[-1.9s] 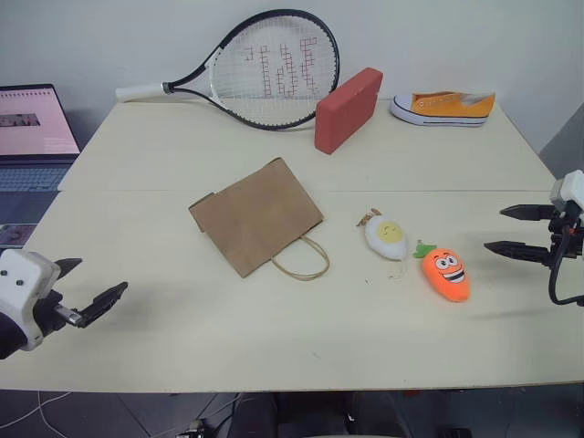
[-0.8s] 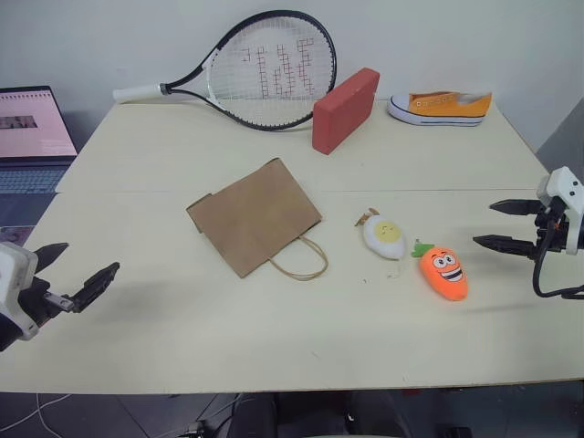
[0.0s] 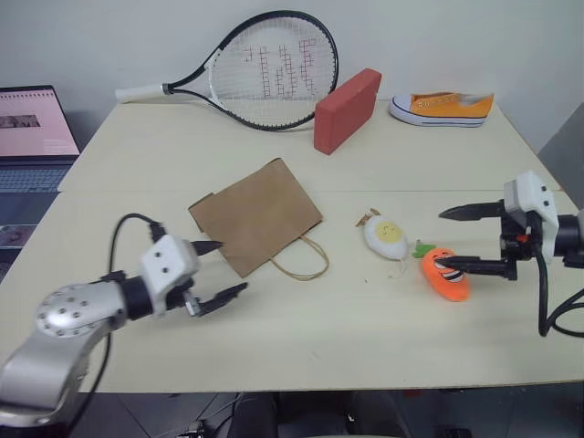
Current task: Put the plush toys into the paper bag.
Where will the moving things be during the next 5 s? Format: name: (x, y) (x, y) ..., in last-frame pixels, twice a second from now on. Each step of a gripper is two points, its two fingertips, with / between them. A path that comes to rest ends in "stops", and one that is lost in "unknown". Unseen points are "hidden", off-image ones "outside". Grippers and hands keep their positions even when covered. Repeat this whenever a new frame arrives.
brown paper bag: (257, 217) (257, 217) (257, 217) (261, 216) (259, 217) (258, 218) (258, 218) (252, 208) (251, 204) (257, 208) (264, 211)
left gripper: (224, 244)/(247, 285) (297, 248)/(313, 287) (313, 254)/(320, 272) (318, 253)/(320, 255) (306, 234)/(308, 237) (308, 228)/(309, 232) (307, 224)/(308, 227) (279, 145)/(280, 150) (271, 108)/(273, 112) (291, 145)/(293, 149) (305, 181)/(307, 186)
right gripper: (438, 215)/(434, 261) (396, 249)/(391, 298) (395, 253)/(389, 301) (393, 248)/(384, 295) (328, 257)/(323, 268) (292, 244)/(290, 246) (276, 241)/(275, 245) (279, 241)/(277, 244) (279, 241)/(276, 244) (283, 240)/(280, 243) (298, 236)/(296, 238)

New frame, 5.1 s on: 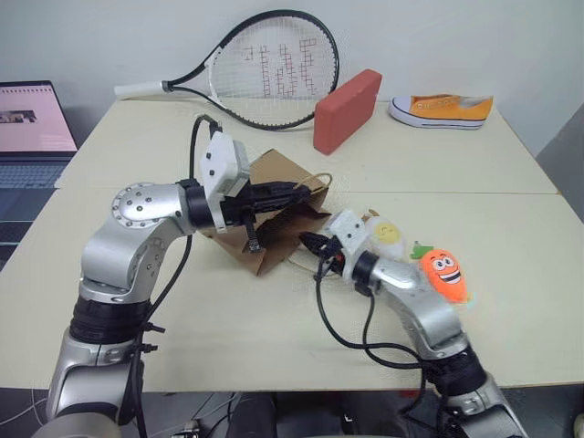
fried egg plush toy: (386, 237) (386, 237) (384, 235) (359, 241) (311, 232) (289, 222) (283, 217) (283, 219) (278, 221) (272, 224) (269, 225)
orange carrot plush toy: (444, 273) (444, 273) (444, 273) (444, 273) (444, 273) (444, 273) (444, 273) (444, 273) (444, 273) (443, 273) (427, 269)
left gripper: (308, 188)/(309, 193) (309, 207)/(311, 211) (299, 201)/(301, 204) (300, 201)/(302, 204) (303, 199)/(305, 203) (305, 203)/(307, 207) (304, 207)/(306, 211) (300, 202)/(302, 206) stops
right gripper: (301, 235)/(299, 237) (379, 231)/(365, 258) (384, 232)/(381, 242) (367, 237)/(361, 246) (314, 227)/(310, 236) (290, 216)/(287, 223) (287, 212)/(279, 222) (309, 212)/(290, 229) (363, 235)/(348, 248) (416, 257)/(407, 268) (432, 270)/(429, 274)

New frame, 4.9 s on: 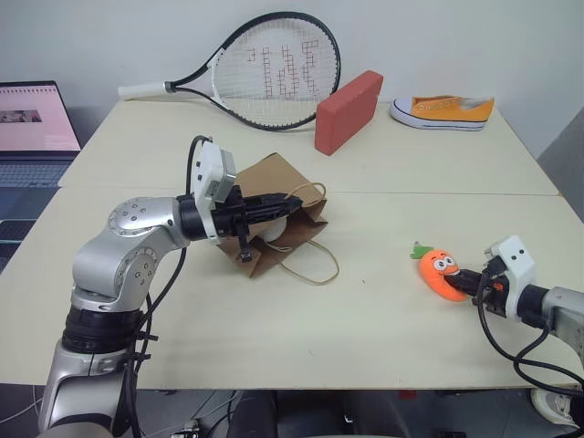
brown paper bag: (266, 214) (266, 214) (266, 214) (265, 214) (263, 214) (262, 213) (261, 213) (259, 213) (258, 213) (269, 204) (317, 198)
fried egg plush toy: (269, 225) (270, 226) (270, 226) (269, 225) (268, 223) (267, 223) (266, 224) (263, 225) (262, 225) (274, 217) (318, 216)
orange carrot plush toy: (442, 273) (370, 254) (298, 235) (292, 219) (287, 211) (287, 210) (288, 210) (286, 211) (286, 210) (298, 198) (345, 192)
left gripper: (300, 200)/(302, 203) (302, 201)/(303, 204) (303, 202)/(305, 205) (302, 205)/(303, 209) (301, 207)/(303, 211) (299, 203)/(301, 207) (298, 199)/(300, 202) (297, 197)/(299, 201) (295, 197)/(297, 201) (290, 166)/(292, 170) (298, 118)/(300, 122)
right gripper: (446, 274)/(443, 277) (376, 255)/(373, 259) (306, 235)/(303, 240) (296, 219)/(292, 226) (288, 211)/(283, 219) (310, 215)/(293, 239) (332, 224)/(313, 256) (335, 237)/(320, 263) (323, 246)/(318, 254) (337, 221)/(335, 225) (383, 165)/(381, 169)

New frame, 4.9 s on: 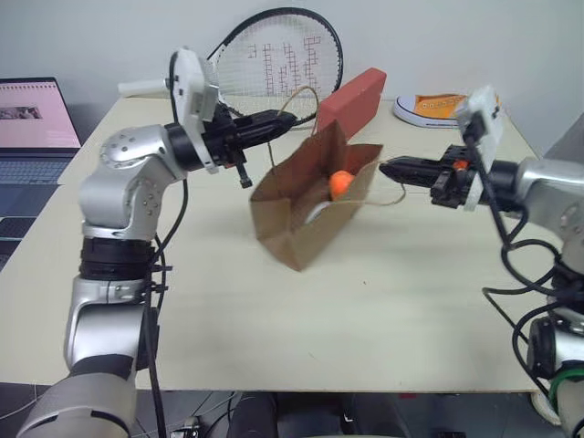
brown paper bag: (314, 196) (330, 207) (333, 209) (336, 210) (338, 210) (338, 210) (339, 210) (339, 211) (355, 219) (375, 228) (391, 235)
orange carrot plush toy: (342, 189) (357, 203) (357, 204) (359, 204) (360, 204) (360, 204) hidden hidden hidden hidden hidden
left gripper: (295, 116)/(297, 120) (311, 125)/(313, 130) (280, 125)/(295, 155) (264, 166)/(289, 199) (275, 201)/(303, 228) (288, 207)/(316, 234) (288, 200)/(319, 221) (300, 206)/(310, 213) (314, 206)/(322, 217) (327, 203)/(339, 224) (333, 198)/(349, 235)
right gripper: (381, 164)/(379, 168) (391, 168)/(389, 172) (415, 146)/(397, 164) (426, 167)/(412, 209) (416, 205)/(414, 261) (406, 208)/(408, 269) (404, 202)/(403, 266) (406, 199)/(400, 262) (427, 208)/(416, 272) (453, 221)/(437, 286) (472, 233)/(452, 295)

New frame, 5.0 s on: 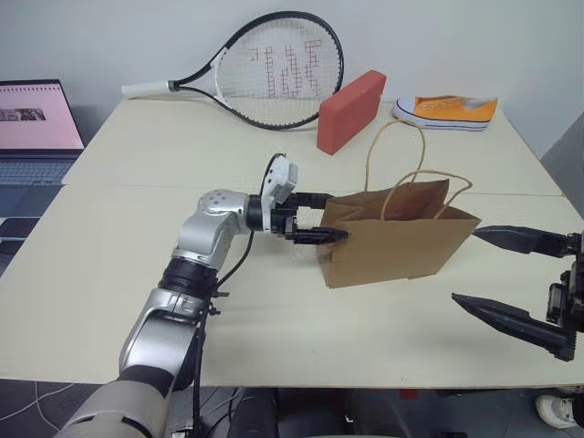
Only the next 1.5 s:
left gripper: (333, 198)/(349, 235) (257, 210)/(273, 246) (182, 218)/(211, 252) (180, 215)/(210, 249)
right gripper: (472, 233)/(452, 295) (497, 217)/(478, 271) (525, 198)/(506, 244) (509, 197)/(494, 241)

